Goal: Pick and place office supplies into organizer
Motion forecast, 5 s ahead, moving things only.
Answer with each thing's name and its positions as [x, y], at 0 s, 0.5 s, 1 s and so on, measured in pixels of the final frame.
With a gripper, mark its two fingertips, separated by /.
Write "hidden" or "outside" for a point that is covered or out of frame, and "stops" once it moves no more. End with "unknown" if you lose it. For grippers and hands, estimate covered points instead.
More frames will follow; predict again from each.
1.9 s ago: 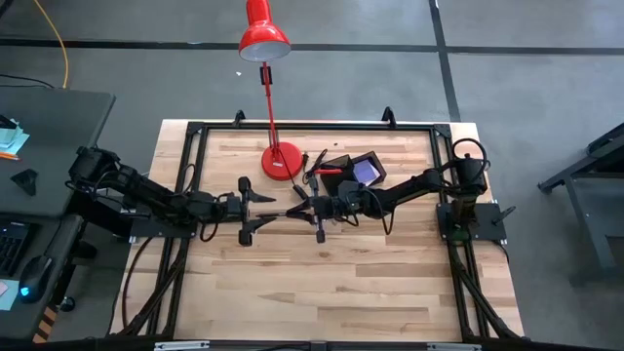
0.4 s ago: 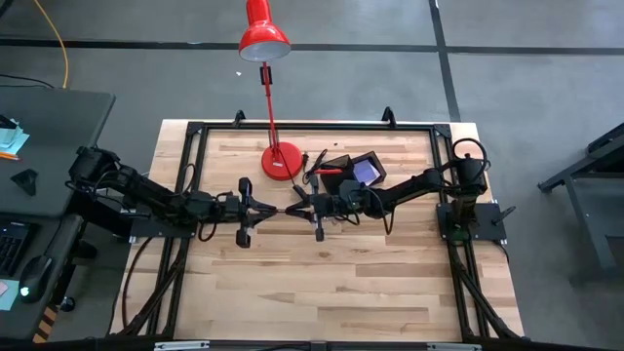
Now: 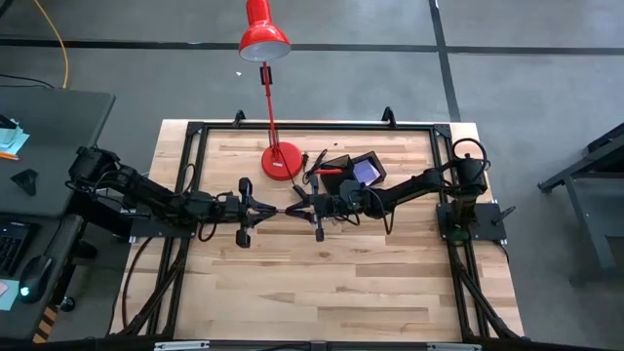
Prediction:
black pen: [278, 212] [279, 212] [279, 213] [273, 224] [271, 221] stops
robot's left gripper: [276, 209]/[276, 213] [276, 209]/[276, 212] [276, 208]/[276, 212] [276, 212]/[276, 213] [277, 204]/[277, 211] [273, 192]/[277, 207] stops
robot's right gripper: [286, 214]/[286, 212] [286, 215]/[286, 206] [287, 217]/[287, 204] [294, 220]/[295, 207] [291, 229]/[292, 218] [270, 236]/[273, 227] [271, 227]/[275, 219] [274, 223]/[280, 215] [276, 225]/[281, 218] [278, 220]/[279, 219] [275, 221]/[275, 219]

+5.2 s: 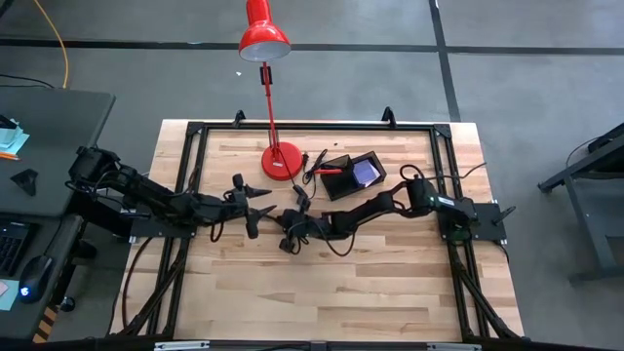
black pen: [270, 217] [270, 219] [269, 219] [266, 222] [265, 232] [263, 234] [262, 234] [261, 235] [262, 236] [264, 235] [264, 229]
robot's left gripper: [272, 192]/[276, 205] [268, 188]/[273, 200] [275, 202]/[277, 217] [261, 222]/[259, 239] [250, 219]/[248, 237] [254, 224]/[252, 241] [254, 226]/[252, 241] [253, 235]/[252, 237] [253, 235]/[252, 237] [254, 232]/[253, 235] [254, 227]/[253, 230]
robot's right gripper: [276, 219]/[276, 219] [280, 223]/[281, 222] [283, 222]/[283, 221] [280, 224]/[281, 223] [281, 238]/[282, 237] [279, 239]/[279, 237] [277, 238]/[277, 237] [277, 239]/[277, 237] [277, 237]/[277, 235] [287, 236]/[290, 229] [311, 247]/[315, 240]

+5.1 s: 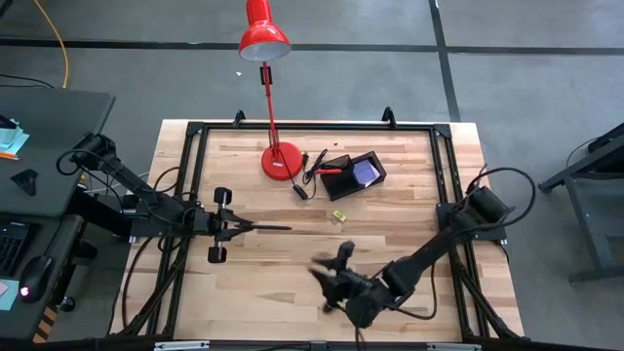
black pen: [264, 227] [263, 224] [271, 205] [286, 184] [314, 164] [327, 163] [331, 164] stops
robot's left gripper: [253, 225]/[253, 228] [253, 223]/[253, 225] [257, 211]/[258, 214] [272, 181]/[273, 184] [306, 162]/[307, 164] [326, 150]/[327, 153] [333, 156]/[334, 159] [335, 156]/[336, 161] [337, 154]/[340, 165] [341, 191]/[340, 202] [318, 244]/[313, 256]
robot's right gripper: [308, 263]/[311, 256] [310, 332]/[305, 323] [328, 287]/[324, 279] [356, 276]/[352, 268] [356, 278]/[353, 270] [360, 285]/[356, 277] [359, 284]/[356, 276] [358, 282]/[355, 274] [355, 274]/[353, 266] [352, 264]/[352, 257] [345, 234]/[347, 227]

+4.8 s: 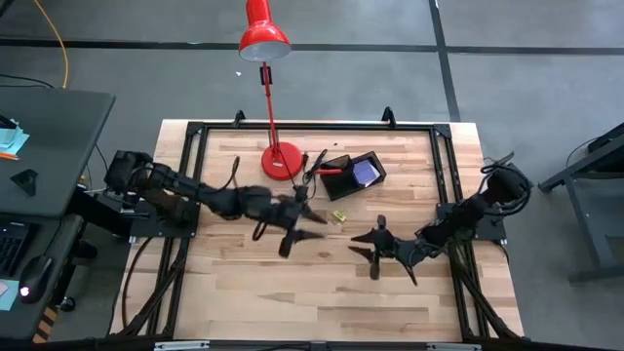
small yellow eraser: [339, 215] [339, 215] [339, 215] [339, 215] [339, 215] [339, 215] [339, 215] [338, 216] [336, 219] [333, 223] [330, 231]
robot's left gripper: [329, 222]/[326, 234] [308, 245]/[305, 258] [292, 259]/[288, 272] [283, 231]/[280, 243] [282, 225]/[280, 237] stops
robot's right gripper: [348, 247]/[349, 240] [340, 229]/[344, 221] [334, 230]/[340, 219] [339, 222]/[345, 212] [337, 223]/[343, 213] [336, 224]/[342, 214] [336, 224]/[342, 214] [338, 223]/[344, 214] [336, 225]/[340, 218] [336, 225]/[337, 223] [332, 234]/[333, 232]

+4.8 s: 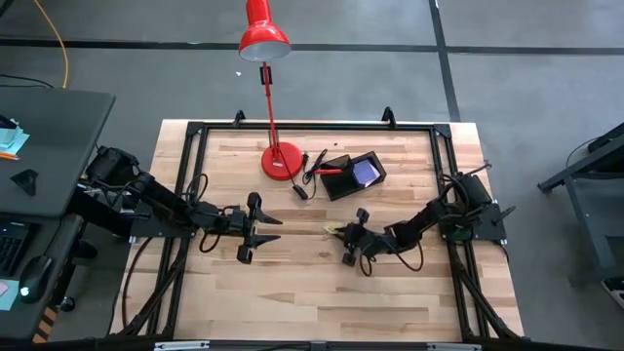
small yellow eraser: [331, 230] [327, 233] [323, 233] [320, 225] stops
robot's right gripper: [333, 234]/[333, 231] [329, 237]/[330, 234] [326, 238]/[327, 236] [329, 220]/[329, 219] [324, 218]/[327, 214] [312, 221]/[322, 211] [314, 220]/[324, 211] [313, 222]/[323, 213] [314, 224]/[323, 216] [316, 223]/[317, 222] [313, 227]/[314, 226]

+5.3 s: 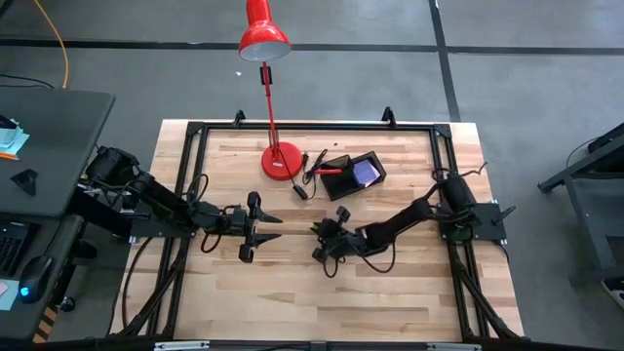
small yellow eraser: [316, 227] [326, 213] [336, 198] hidden hidden [335, 189] stops
robot's left gripper: [283, 223]/[282, 235] [283, 223]/[282, 235] [283, 223]/[282, 235] [283, 223]/[282, 235] [283, 223]/[282, 235] [283, 223]/[282, 235] [283, 223]/[282, 235] [282, 220]/[281, 232] [284, 200]/[286, 212] [283, 164]/[287, 174] [280, 151]/[284, 160]
robot's right gripper: [311, 227]/[312, 225] [325, 216]/[326, 215] [336, 200]/[337, 199] [338, 190]/[339, 188] [338, 185]/[343, 179] [336, 194]/[344, 186] [330, 236]/[334, 226] [342, 243]/[344, 232] [336, 222]/[338, 211] [335, 207]/[338, 197] [336, 203]/[338, 193]

